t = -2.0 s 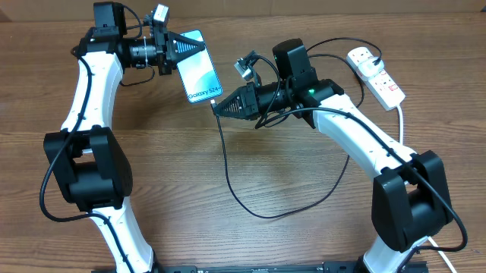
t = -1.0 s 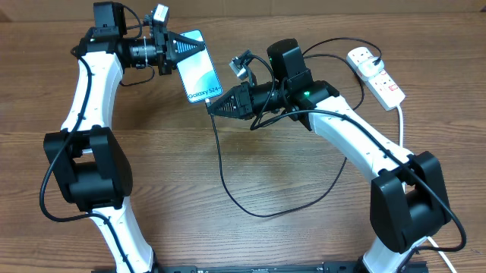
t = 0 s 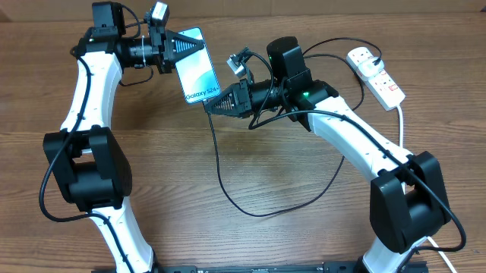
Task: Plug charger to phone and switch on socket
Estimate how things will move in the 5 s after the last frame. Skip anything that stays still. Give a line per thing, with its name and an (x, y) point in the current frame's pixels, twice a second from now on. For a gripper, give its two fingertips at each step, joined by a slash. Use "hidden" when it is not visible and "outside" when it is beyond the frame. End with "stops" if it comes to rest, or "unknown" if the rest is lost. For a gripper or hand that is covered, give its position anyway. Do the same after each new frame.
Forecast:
Galaxy smartphone: (196, 65) (196, 65) (201, 68) (201, 67) (201, 66) (200, 65) (202, 67) (204, 72) (202, 95) (206, 109) (210, 117)
black charger cable plug: (207, 106) (207, 106) (211, 108) (211, 107) (212, 105) (210, 105) (213, 107) (214, 112) (206, 134) (208, 145) (211, 150)
robot's left gripper: (203, 47)/(203, 47) (203, 47)/(203, 47) (209, 49)/(209, 49) (208, 49)/(208, 49) (208, 48)/(208, 48) (205, 47)/(205, 47) (207, 47)/(207, 47) (211, 51)/(211, 51) (207, 84)/(207, 84) (221, 92)/(221, 92) (216, 106)/(216, 106)
robot's right gripper: (209, 107)/(209, 107) (209, 106)/(209, 106) (211, 100)/(214, 101) (212, 109)/(216, 110) (211, 119)/(212, 119) (208, 116)/(208, 116) (207, 117)/(208, 117) (218, 102)/(223, 103) (256, 88)/(264, 92) (263, 105)/(274, 109) (264, 108)/(278, 111)

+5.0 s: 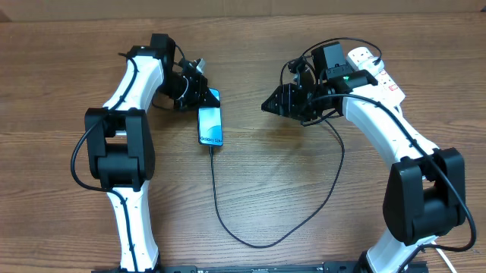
Galaxy smartphone: (210, 117) (209, 119) (213, 117) (213, 118) (211, 121) (210, 123) (209, 124) (204, 124) (201, 125) (198, 126) (195, 127)
black charger cable plug: (211, 150) (209, 151) (214, 149) (214, 150) (213, 153) (213, 154) (211, 155) (207, 155) (204, 155) stops
robot's left gripper: (216, 106)/(216, 106) (215, 107)/(215, 107) (218, 105)/(218, 105) (215, 107)/(218, 106) (213, 110)/(218, 108) (211, 112)/(218, 110) (202, 114)/(213, 111) (195, 115)/(207, 112) (188, 115)/(205, 112) (183, 116)/(202, 113) (176, 115)/(198, 112)

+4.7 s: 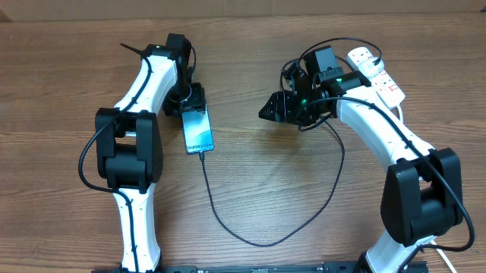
robot's left gripper: (180, 115)/(200, 112) (174, 114)/(196, 111) (165, 83)/(188, 80) (152, 42)/(181, 38) (140, 33)/(183, 26) stops
robot's right gripper: (262, 115)/(279, 118) (262, 114)/(279, 117) (274, 96)/(292, 100) (327, 61)/(359, 73) (407, 42)/(439, 63) (409, 47)/(441, 67) (399, 63)/(430, 81) (394, 68)/(423, 85) (393, 65)/(422, 82) (391, 66)/(419, 82) (386, 70)/(413, 86)

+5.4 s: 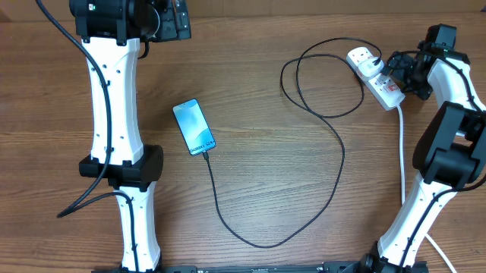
robot's right gripper: (385, 72)/(412, 89) (385, 73)/(412, 90) (382, 77)/(410, 94) (401, 74)/(434, 92) (411, 49)/(458, 69) (383, 83)/(426, 101) (381, 81)/(424, 97) (399, 51)/(452, 51) (371, 119)/(421, 108) (343, 154)/(384, 142) (338, 158)/(377, 148)

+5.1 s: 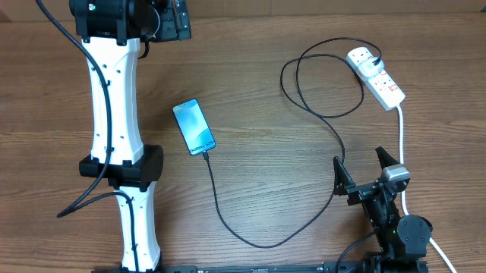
robot's left gripper: (140, 33)/(183, 26) (140, 33)/(183, 26) (132, 32)/(176, 27) (118, 9)/(169, 3) (114, 60)/(169, 69) (118, 125)/(167, 132) (135, 144)/(179, 153) (140, 152)/(181, 159) (141, 158)/(182, 163) stops

